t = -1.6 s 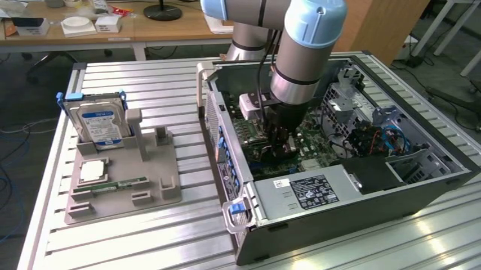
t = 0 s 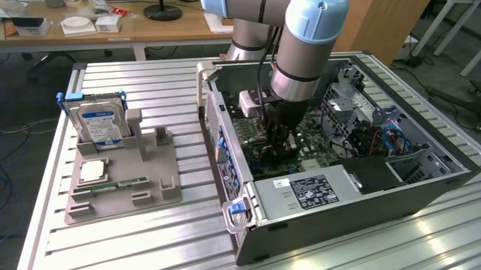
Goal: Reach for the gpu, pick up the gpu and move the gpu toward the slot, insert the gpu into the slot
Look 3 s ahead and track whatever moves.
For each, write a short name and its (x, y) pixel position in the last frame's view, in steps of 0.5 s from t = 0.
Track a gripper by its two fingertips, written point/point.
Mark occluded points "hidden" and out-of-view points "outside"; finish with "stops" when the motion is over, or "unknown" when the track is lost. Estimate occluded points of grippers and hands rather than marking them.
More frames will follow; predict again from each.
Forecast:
gripper: (269, 150)/(273, 158) (269, 148)/(273, 156) (270, 146)/(274, 154) (272, 142)/(276, 150) (272, 140)/(276, 148) (274, 143)/(275, 144) (274, 144)/(274, 144)

